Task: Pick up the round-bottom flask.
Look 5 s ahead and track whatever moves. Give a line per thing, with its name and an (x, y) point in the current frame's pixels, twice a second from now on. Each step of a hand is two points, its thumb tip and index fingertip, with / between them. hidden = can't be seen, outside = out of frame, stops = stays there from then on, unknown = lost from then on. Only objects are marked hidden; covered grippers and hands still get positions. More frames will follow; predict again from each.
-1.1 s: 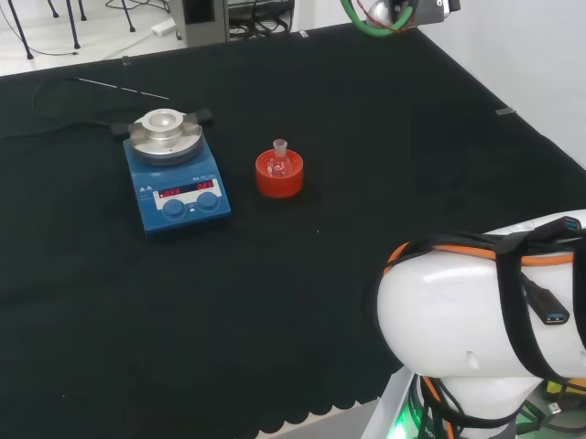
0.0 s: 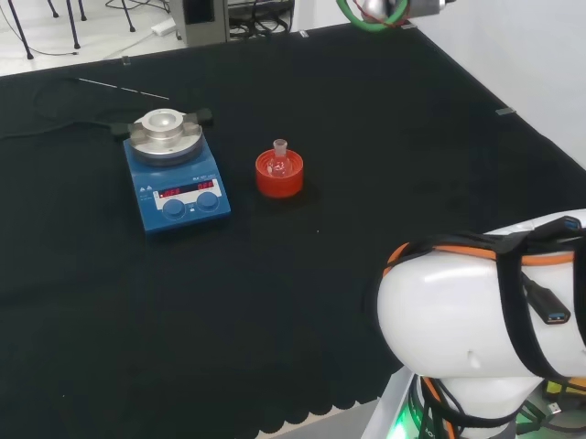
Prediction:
five-fingered robot hand: outside outside (307, 16)/(320, 0) (309, 37)/(323, 16) (312, 59)/(325, 33) (315, 80)/(327, 49) (286, 114)/(295, 87) (285, 124)/(293, 96) (280, 137)/(288, 110) (276, 145)/(285, 119) (274, 155)/(281, 127)

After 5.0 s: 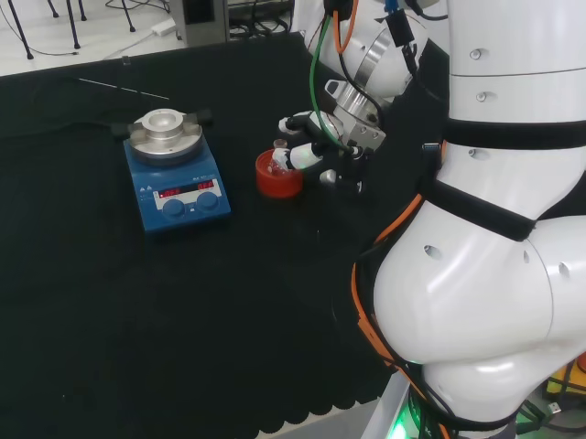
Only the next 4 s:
five-fingered robot hand: (274, 155)/(281, 127) (272, 159)/(279, 130) (269, 159)/(276, 132) (267, 159)/(272, 134) (269, 155)/(275, 138) (270, 155)/(275, 140) stops

